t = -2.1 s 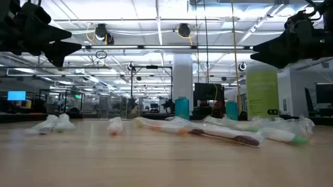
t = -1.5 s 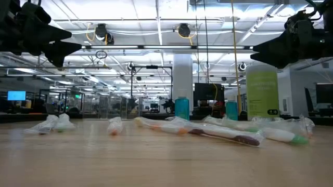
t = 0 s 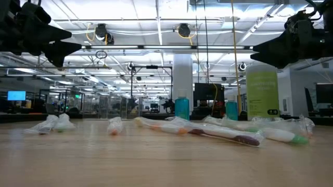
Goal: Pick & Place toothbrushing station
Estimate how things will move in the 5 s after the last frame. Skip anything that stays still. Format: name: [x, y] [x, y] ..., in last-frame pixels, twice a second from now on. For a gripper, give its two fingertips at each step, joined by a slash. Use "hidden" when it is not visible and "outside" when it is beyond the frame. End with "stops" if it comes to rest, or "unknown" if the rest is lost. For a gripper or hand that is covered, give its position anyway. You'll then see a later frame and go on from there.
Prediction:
wrapped orange toothbrush: [299, 126] [299, 126] [299, 126] [299, 126] [299, 126] [299, 126] [299, 126] [302, 126] [306, 127] [310, 127] [321, 127]
robot's right gripper: [254, 49]/[252, 57] [254, 49]/[252, 57] [255, 31]/[252, 45] [251, 51]/[255, 60] [258, 21]/[251, 39] [268, 50]/[258, 63] [308, 100]/[315, 108] [303, 117]/[322, 123] [308, 132]/[329, 136] [314, 133]/[327, 135] [313, 133]/[320, 134]

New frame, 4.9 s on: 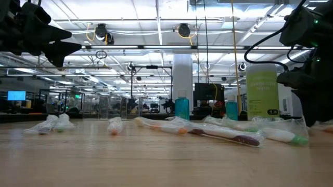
wrapped orange toothbrush: [321, 127] [318, 126] [292, 90] [237, 62] [188, 43] [152, 47] [135, 67] [136, 80] [139, 89] [140, 93] [138, 92]
robot's right gripper: [314, 133]/[322, 134] [291, 119]/[292, 120] [245, 73]/[245, 73] [218, 28]/[218, 28] [189, 10]/[189, 10] [156, 23]/[156, 23] [143, 47]/[143, 47] [141, 60]/[141, 60] [143, 67]/[143, 67] [146, 71]/[146, 71] [147, 69]/[147, 69]

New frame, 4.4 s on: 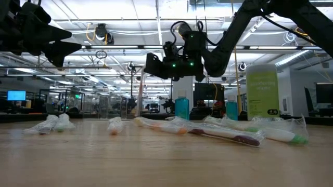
robot's right gripper: [146, 70]/[146, 70] [148, 72]/[148, 72] [145, 65]/[145, 65] [143, 70]/[143, 70] [146, 76]/[146, 76] [148, 79]/[150, 79] [148, 77]/[152, 78] [146, 62]/[153, 63] [168, 49]/[173, 49] [203, 65]/[207, 67] [210, 108]/[215, 108]

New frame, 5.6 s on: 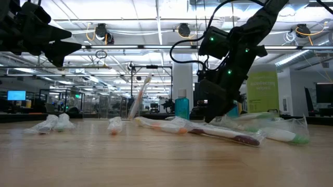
wrapped green toothbrush: [241, 118] [246, 117] [240, 110] [220, 75] [189, 49] [163, 58] [153, 64] [143, 71] [133, 77] [135, 89] [136, 95]
robot's right gripper: [207, 122]/[212, 122] [212, 124]/[215, 124] [206, 112]/[207, 112] [188, 61]/[188, 61] [173, 27]/[173, 27] [154, 33]/[154, 33] [137, 31]/[137, 31] [129, 40]/[129, 41] [129, 51]/[129, 51] [132, 62]/[132, 62] [133, 70]/[133, 70]

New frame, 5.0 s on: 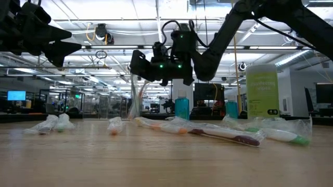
robot's right gripper: [133, 70]/[133, 70] [136, 76]/[138, 76] [141, 80]/[145, 82] [136, 59]/[141, 61] [123, 59]/[128, 61] [135, 77]/[140, 78] [134, 58]/[137, 58] [198, 62]/[200, 65] [280, 97]/[280, 103] [274, 108]/[274, 114] [322, 129]/[322, 132]

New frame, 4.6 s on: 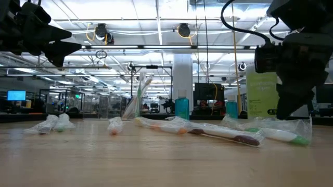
robot's right gripper: [281, 111]/[281, 117] [327, 129]/[328, 131] [293, 121]/[295, 121] [268, 119]/[269, 118] [307, 111]/[312, 112] [301, 133]/[310, 134] [258, 115]/[264, 117] [255, 85]/[260, 88] [271, 111]/[277, 110] [278, 123]/[285, 121] [285, 131]/[290, 130]

